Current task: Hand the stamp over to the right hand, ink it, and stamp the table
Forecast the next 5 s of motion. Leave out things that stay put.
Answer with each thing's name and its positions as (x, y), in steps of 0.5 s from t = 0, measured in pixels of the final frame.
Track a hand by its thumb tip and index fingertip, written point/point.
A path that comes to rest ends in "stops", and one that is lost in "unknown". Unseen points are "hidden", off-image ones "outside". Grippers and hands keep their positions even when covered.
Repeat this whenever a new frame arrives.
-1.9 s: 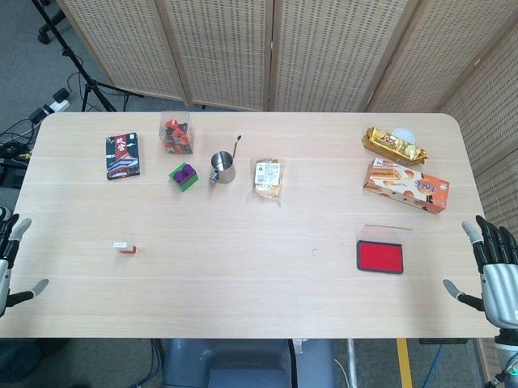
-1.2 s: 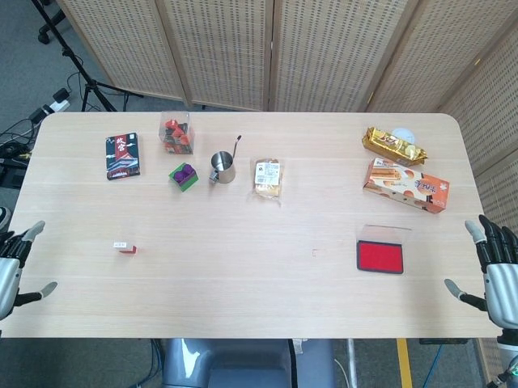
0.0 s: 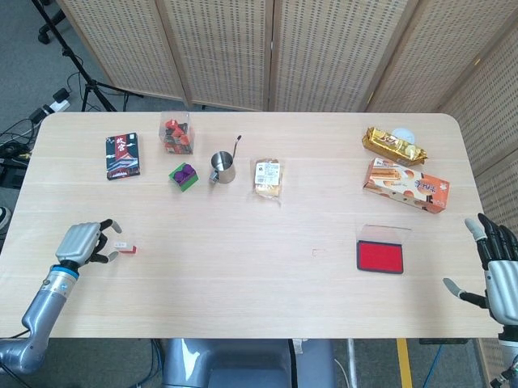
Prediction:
small white and red stamp: (125, 247) (125, 248) (129, 245) (176, 227) (235, 239) (258, 248) (262, 251) stops
left robot hand: (117, 253)/(121, 231) (123, 251)/(125, 242) (125, 245)/(126, 240) (171, 229)/(173, 222) (232, 240)/(235, 232) (254, 250)/(259, 242) (258, 253)/(265, 244) (257, 254)/(268, 234) (250, 242)/(266, 199) (142, 192)/(140, 128) (70, 221)/(48, 159)
right robot hand: (444, 279)/(466, 220) (446, 278)/(469, 219) (447, 278)/(469, 218) (449, 276)/(473, 216) (452, 274)/(479, 215) (458, 271)/(487, 211) (461, 270)/(492, 209) (462, 269)/(493, 209) (461, 271)/(490, 210) (448, 268)/(467, 209) (389, 251)/(382, 191)

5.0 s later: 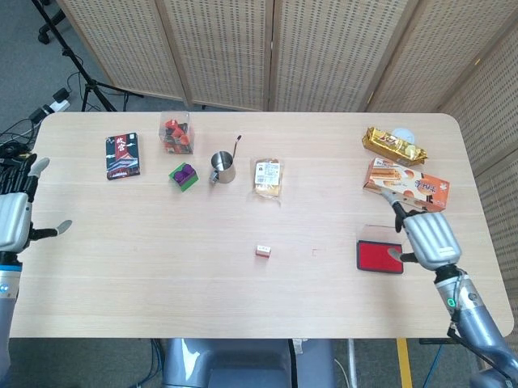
small white and red stamp: (263, 251) (263, 251) (263, 251) (263, 251) (263, 251) (263, 251) (263, 251) (265, 248) (289, 233) (353, 228) (389, 243)
left robot hand: (70, 221)/(48, 159) (63, 229)/(41, 166) (63, 226)/(42, 164) (65, 227)/(44, 165) (63, 227)/(42, 164) (62, 228)/(42, 165) (62, 229)/(43, 166) (62, 229)/(43, 166) (65, 231)/(47, 168) (72, 236)/(56, 174) (73, 239)/(59, 177)
right robot hand: (389, 251)/(382, 191) (315, 254)/(307, 224) (284, 257)/(280, 238) (275, 259)/(271, 242) (269, 258)/(264, 244) (266, 257)/(262, 246) (264, 257)/(262, 246) (266, 251)/(264, 241) (290, 237)/(288, 227) (355, 232)/(353, 222) (391, 247)/(391, 237)

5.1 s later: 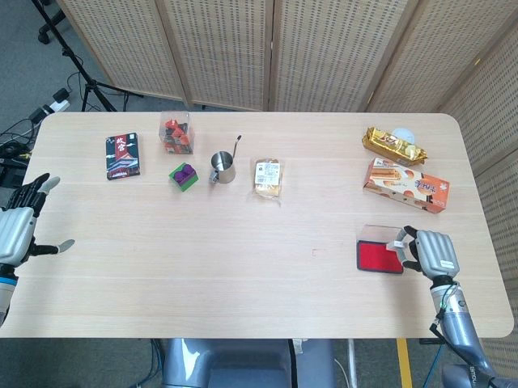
small white and red stamp: (396, 246) (385, 251) (376, 251) (375, 255) (374, 254) (370, 251) (332, 242) (312, 245) (312, 248) stops
right robot hand: (398, 250)/(398, 240) (387, 254)/(387, 245) (377, 254)/(378, 245) (376, 258)/(376, 249) (375, 257)/(375, 248) (372, 254)/(371, 245) (334, 246)/(332, 238) (313, 248)/(311, 240) (315, 252)/(313, 245) stops

